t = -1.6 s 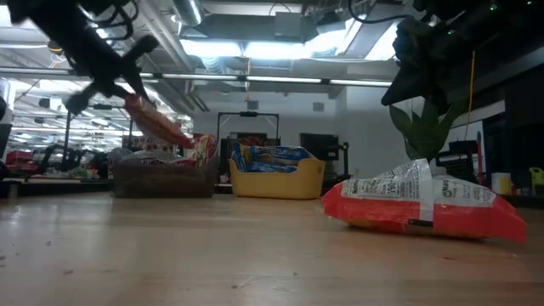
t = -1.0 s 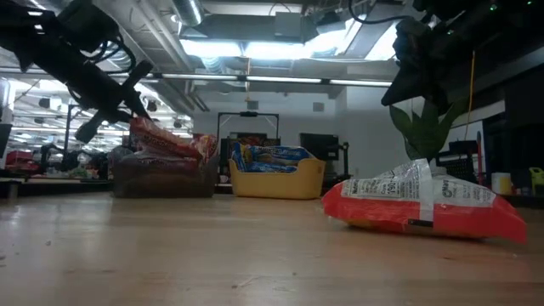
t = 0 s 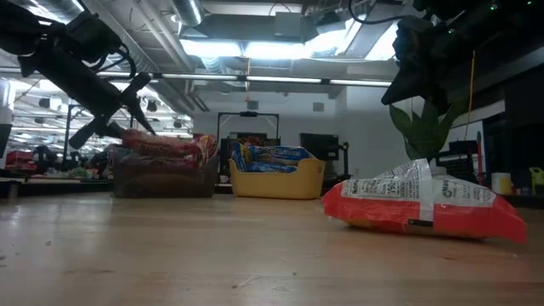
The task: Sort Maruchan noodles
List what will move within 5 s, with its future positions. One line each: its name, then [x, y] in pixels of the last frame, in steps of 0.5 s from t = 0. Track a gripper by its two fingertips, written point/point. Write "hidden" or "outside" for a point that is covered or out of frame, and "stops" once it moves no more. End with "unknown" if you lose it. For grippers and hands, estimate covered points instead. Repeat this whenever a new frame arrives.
orange Maruchan noodle packet: [421, 206] [421, 206] [421, 206] [421, 206] [421, 206] [421, 206] [421, 206] [421, 206] [414, 205] [378, 202] [364, 201]
robot's left gripper: [147, 143]/[156, 133] [151, 136]/[160, 127] [149, 136]/[159, 126] [141, 147]/[158, 131] [129, 143]/[148, 127] [121, 105]/[140, 90] [174, 69]/[184, 42] [205, 77]/[215, 47] [223, 96]/[235, 66] [226, 99]/[239, 70] [249, 98]/[255, 65]
robot's right gripper: [382, 102]/[382, 102] [382, 102]/[382, 102] [382, 102]/[382, 102] [383, 101]/[383, 101] [383, 101]/[383, 101] [379, 95]/[379, 95] [396, 103]/[396, 103] [458, 126]/[442, 131] [404, 179]/[392, 176] [321, 162]/[322, 160] [357, 89]/[358, 100]

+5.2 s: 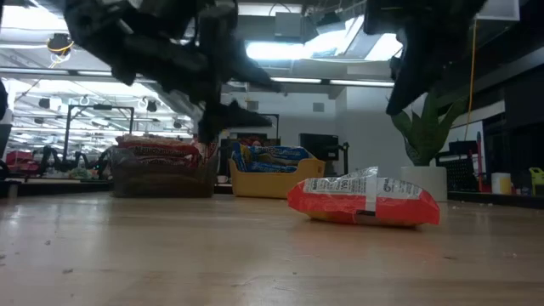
orange Maruchan noodle packet: [364, 201] [364, 201] [362, 195] [355, 194] [341, 198] [333, 193] [330, 165] [309, 113] [299, 78] [297, 38] [294, 25]
robot's left gripper: [269, 118]/[276, 86] [324, 158]/[337, 133] [317, 208]/[334, 191] [306, 218]/[323, 204] [302, 222]/[317, 207] [304, 182]/[317, 153] [291, 87]/[296, 53] [277, 68]/[270, 33] [267, 77]/[268, 45] [257, 74]/[268, 49] [283, 51]/[293, 31]
robot's right gripper: [393, 104]/[390, 113] [409, 150]/[404, 154] [419, 152]/[424, 163] [383, 163]/[425, 188] [356, 184]/[390, 208] [367, 192]/[368, 193] [343, 143]/[343, 143] [334, 103]/[334, 103] [326, 69]/[326, 69] [323, 25]/[323, 25] [317, 13]/[317, 13]

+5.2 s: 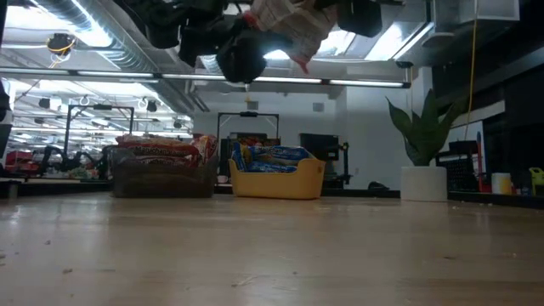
orange Maruchan noodle packet: [292, 20] [289, 14] [287, 8] hidden hidden hidden hidden hidden hidden hidden hidden
robot's left gripper: [289, 38]/[299, 19] [297, 22]/[302, 5] [296, 21]/[298, 8] [279, 37]/[278, 23] outside outside outside outside stops
robot's right gripper: [316, 11]/[316, 11] [309, 15]/[309, 12] [306, 25]/[309, 5] [303, 19]/[317, 5] [333, 81]/[349, 78] [341, 102]/[357, 100] stops

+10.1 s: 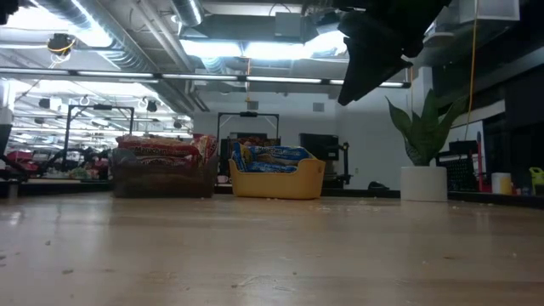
robot's left gripper: outside outside outside outside outside outside outside [186, 35]/outside [180, 79]/[179, 55] [173, 60]/[162, 38] [152, 76]/[141, 56]
robot's right gripper: [341, 104]/[354, 100] [343, 106]/[355, 102] [344, 107]/[356, 103] [321, 71]/[333, 66] outside/[337, 3] [379, 5]/[389, 13] [395, 57]/[406, 68] [391, 67]/[401, 82] [390, 95]/[399, 110] [391, 77]/[396, 94] [429, 70]/[436, 85]

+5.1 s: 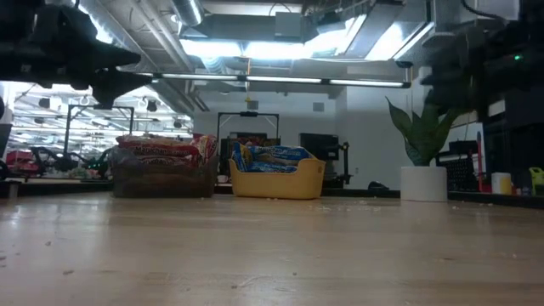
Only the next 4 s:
robot's left gripper: [152, 79]/[142, 60] [146, 84]/[128, 62] [148, 84]/[132, 63] stops
robot's right gripper: [420, 83]/[425, 99] [409, 102]/[412, 120] stops

